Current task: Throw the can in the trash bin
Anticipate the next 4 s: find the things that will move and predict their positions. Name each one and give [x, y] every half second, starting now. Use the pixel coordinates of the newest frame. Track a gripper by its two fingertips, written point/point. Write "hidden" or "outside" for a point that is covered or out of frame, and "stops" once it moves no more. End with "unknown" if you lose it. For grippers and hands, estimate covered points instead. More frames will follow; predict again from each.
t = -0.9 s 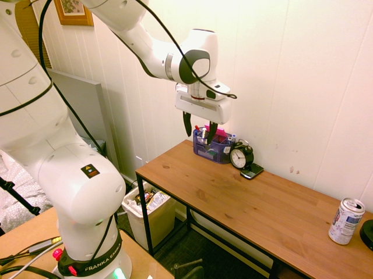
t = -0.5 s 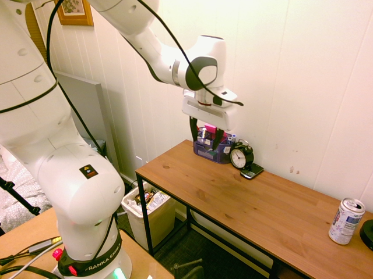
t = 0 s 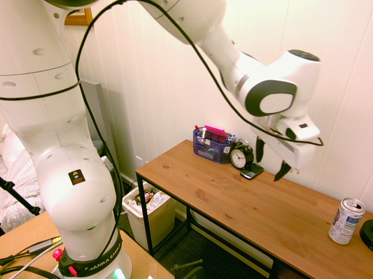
white drink can: [346, 221] [346, 221] [346, 221] [344, 218] [329, 206] [280, 166] [209, 124] [159, 118] [149, 134]
gripper: [276, 178]/[259, 161] [325, 212]/[311, 191] [345, 221]/[332, 200] [349, 220]/[339, 202] [342, 212]/[335, 201] [297, 172]/[290, 163] [209, 110]/[201, 107] [158, 110]/[151, 109] [154, 138]/[147, 137]

